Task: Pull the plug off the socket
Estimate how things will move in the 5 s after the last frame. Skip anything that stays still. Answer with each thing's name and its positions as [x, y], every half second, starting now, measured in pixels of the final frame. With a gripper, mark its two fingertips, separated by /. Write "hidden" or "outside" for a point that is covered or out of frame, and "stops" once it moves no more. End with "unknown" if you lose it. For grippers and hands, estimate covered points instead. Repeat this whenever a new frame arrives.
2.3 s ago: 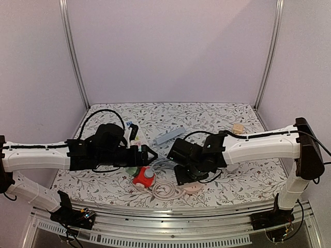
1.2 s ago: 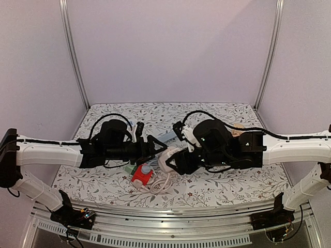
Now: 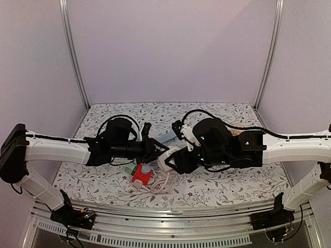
white cube adapter: [173, 161] [172, 162] [170, 162] [169, 161] stops
round pink socket: [169, 161] [169, 161] [167, 163] [166, 164] [165, 163] stops
robot's left gripper: [165, 153]/[169, 150] [164, 155]/[168, 152] [162, 156]/[166, 153] [161, 157]/[165, 154] [160, 156]/[164, 153] stops
robot's right gripper: [165, 162]/[177, 156] [165, 162]/[177, 157] [164, 163]/[174, 159] [163, 163]/[174, 160] [161, 164]/[172, 159] [160, 164]/[172, 158] [162, 163]/[173, 159] [161, 164]/[171, 160] [161, 162]/[172, 157] stops

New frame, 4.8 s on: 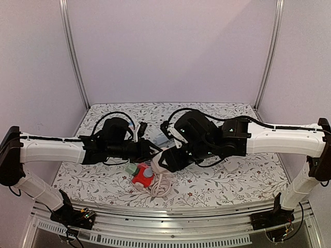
white cube adapter: [167, 161] [170, 157] [173, 152] [211, 140] [225, 144] [227, 149] [226, 153] [225, 156] stops
round pink socket: [163, 162] [163, 163] [162, 163] [161, 163] [160, 161] [161, 160] [163, 160] [171, 163] [190, 172] [198, 177] [201, 182]
coiled pale pink cord: [161, 188] [161, 188] [161, 189] [161, 189] [160, 187] [160, 187] [161, 186] [163, 186] [167, 188] stops
robot's left gripper: [158, 154]/[162, 152] [159, 154]/[163, 153] [156, 155]/[160, 153] [155, 156]/[159, 154] [154, 153]/[158, 151] [154, 153]/[157, 151] [154, 153]/[158, 152] [164, 152]/[168, 151] [188, 163]/[192, 162] [194, 170]/[204, 170] [185, 160]/[200, 160]
robot's right gripper: [161, 162]/[172, 157] [163, 160]/[174, 157] [171, 153]/[182, 150] [209, 138]/[220, 139] [224, 141]/[234, 144] [223, 144]/[233, 147] [223, 145]/[233, 147] [222, 140]/[239, 144] [231, 128]/[249, 133] [234, 131]/[252, 136] [235, 130]/[253, 135]

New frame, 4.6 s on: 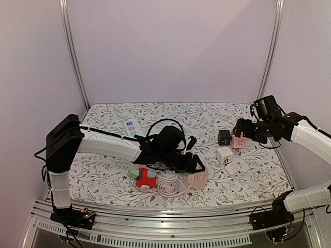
round pink socket: [198, 178] [201, 183] [203, 189] [205, 196] [205, 197] [205, 197] [205, 197] [206, 197] stops
robot's left gripper: [194, 170]/[204, 169] [184, 154]/[199, 155] [149, 149]/[164, 147] [130, 163]/[144, 158] [125, 168]/[138, 160] [130, 170]/[141, 162] [131, 174]/[142, 167] [132, 178]/[143, 171] [135, 182]/[147, 175] [139, 183]/[149, 177] [142, 182]/[149, 177]
robot's right gripper: [234, 131]/[252, 136] [235, 130]/[253, 135] [225, 135]/[242, 139] [184, 151]/[199, 151] [164, 156]/[178, 158] [151, 163]/[163, 165] [148, 165]/[156, 167] [151, 166]/[152, 166] stops

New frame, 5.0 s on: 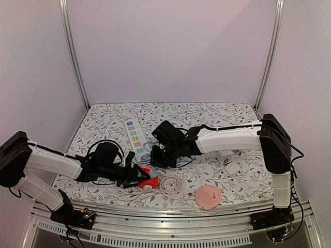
round pink socket: [208, 197] [209, 197] [210, 196] [209, 196] [207, 196] [207, 196] [207, 196] [206, 196] [201, 196] stops
coiled pale pink cord: [171, 187] [172, 186] [173, 185] [173, 185] [171, 184] [171, 184] [171, 184] [170, 185] [167, 182] [165, 183] [164, 183]
red cube socket: [148, 179] [150, 177] [151, 176] [151, 175] [151, 173] [151, 173] [151, 173] [150, 173] [148, 170] [146, 170] [145, 170]
green plug adapter: [136, 174] [138, 173] [139, 172] [139, 171] [138, 170] [138, 169] [138, 169] [138, 168] [135, 166] stops
flat pink plug adapter: [146, 168] [148, 166] [149, 165] [149, 164] [149, 163] [149, 162] [149, 161] [149, 161] [146, 159] [144, 160] [143, 159]
robot's left gripper: [142, 182]/[149, 177] [143, 181]/[150, 176] [144, 178]/[151, 173] [144, 177]/[151, 174] [143, 174]/[150, 172] [142, 174]/[150, 171] [143, 173]/[151, 170] [142, 173]/[150, 171] [139, 169]/[147, 169] [137, 170]/[145, 170] [136, 171]/[144, 169]
robot's right gripper: [152, 164]/[153, 164] [154, 163]/[154, 163] [156, 162]/[157, 162] [158, 162]/[158, 162] [158, 159]/[158, 159] [158, 158]/[158, 158] [159, 159]/[160, 159] [159, 159]/[159, 159] [156, 155]/[157, 155] stops

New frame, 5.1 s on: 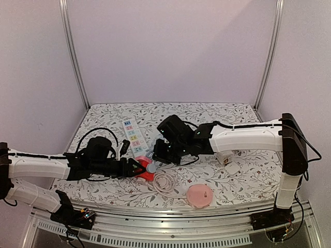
round pink socket: [199, 196] [198, 195] [196, 195] [193, 195] [191, 194] [191, 194] [191, 194] [192, 194] [190, 194] [187, 194] [183, 194]
coiled pale pink cord: [164, 183] [162, 183] [160, 183] [158, 183] [156, 182] [156, 182] [156, 182] [156, 182] [157, 179] [156, 176] [155, 174]
red cube socket: [145, 170] [143, 170] [142, 170] [140, 171] [138, 172] [138, 172] [137, 171] [138, 171] [140, 166] [143, 159] [145, 157]
green plug adapter: [132, 166] [131, 165] [130, 164] [128, 166] [126, 167] [126, 167] [125, 167] [126, 166] [129, 159] [133, 147] [135, 142]
flat pink plug adapter: [143, 159] [142, 159] [141, 160] [139, 161] [138, 162] [137, 162] [137, 162] [137, 161] [140, 156] [145, 148] [149, 147]
round blue plug with cable: [151, 168] [150, 168] [152, 167] [158, 164] [164, 162] [176, 160] [203, 154] [209, 157] [210, 161] stops
blue power strip: [168, 135] [168, 135] [168, 135] hidden hidden hidden [179, 133] stops
white power strip with colored outlets: [135, 138] [135, 138] [134, 137] [134, 136] [133, 136] [133, 136] [133, 136] [133, 136] [135, 134] [138, 132] [141, 130]
robot's left gripper: [136, 171]/[144, 169] [136, 171]/[143, 169] [135, 170]/[142, 170] [133, 168]/[142, 168] [129, 173]/[138, 171] [129, 173]/[138, 170] [129, 172]/[138, 170] [130, 172]/[138, 170] [130, 172]/[139, 170] [137, 151]/[145, 154] [137, 150]/[143, 157]
robot's right gripper: [155, 157]/[155, 157] [155, 157]/[155, 157] [154, 156]/[154, 156] [154, 155]/[155, 155] [166, 151]/[166, 151] [172, 151]/[172, 151] [206, 145]/[207, 145] [211, 144]/[213, 145] [207, 142]/[216, 146] [199, 129]/[213, 135] [170, 133]/[186, 138]

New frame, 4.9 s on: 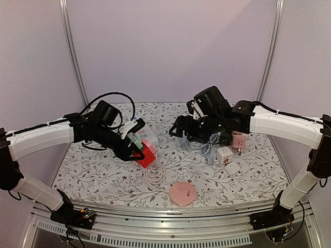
flat pink plug adapter: [148, 147] [149, 148] [150, 148] [150, 148] [152, 148] [155, 151] [155, 150] [154, 148] stops
robot's right gripper: [170, 133]/[186, 138] [149, 140]/[166, 144] [144, 146]/[161, 149] [145, 147]/[163, 150] [154, 145]/[170, 147] [167, 138]/[182, 142] [156, 143]/[169, 153] [150, 141]/[158, 151] [152, 142]/[157, 148] [149, 140]/[153, 145] [147, 144]/[151, 148]

